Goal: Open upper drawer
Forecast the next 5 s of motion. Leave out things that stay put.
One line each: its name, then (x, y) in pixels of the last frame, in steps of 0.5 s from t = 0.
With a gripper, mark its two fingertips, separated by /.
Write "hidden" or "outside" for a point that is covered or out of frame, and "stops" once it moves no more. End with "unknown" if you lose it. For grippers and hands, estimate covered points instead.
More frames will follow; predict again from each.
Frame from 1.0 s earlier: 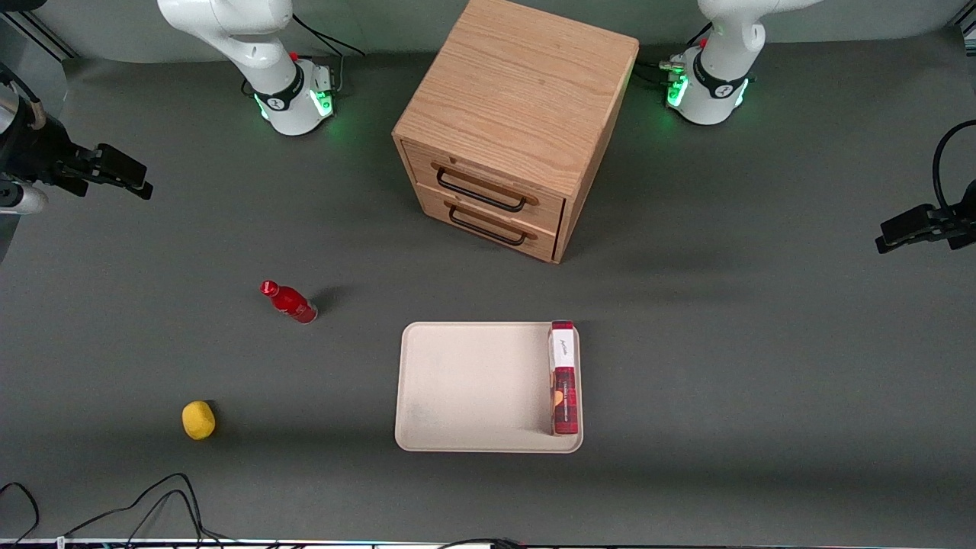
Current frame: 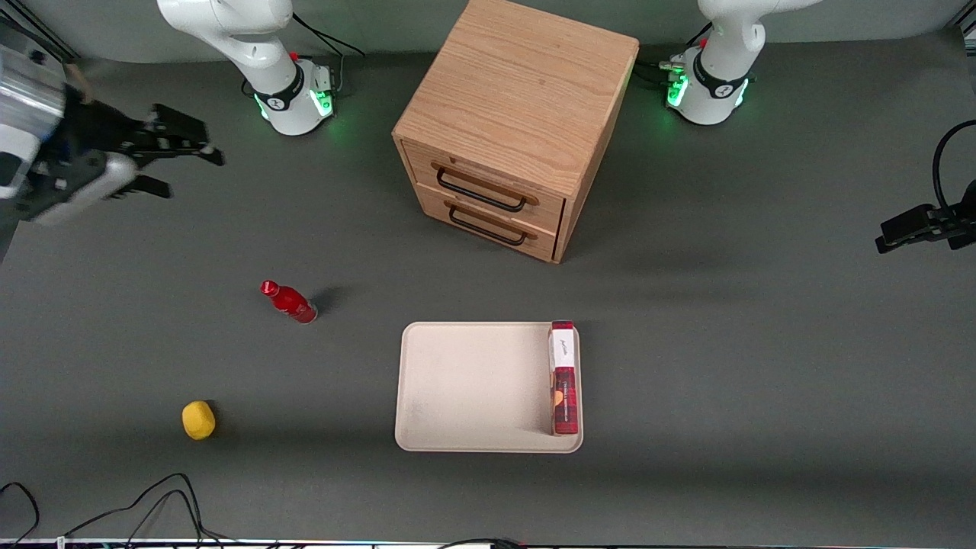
upper wooden drawer with black handle: (483, 180) (483, 180) (483, 180) (483, 180) (480, 188) (476, 198) (471, 209) (464, 223) (457, 235) stops
gripper: (171, 191)/(220, 161) (358, 224)/(387, 183) (448, 242)/(473, 202) (459, 232)/(483, 192) (459, 229)/(483, 191) (444, 257)/(470, 219) (423, 288)/(450, 252) (401, 320)/(428, 284) (393, 341)/(421, 305) (388, 351)/(417, 316) (310, 328)/(349, 282)

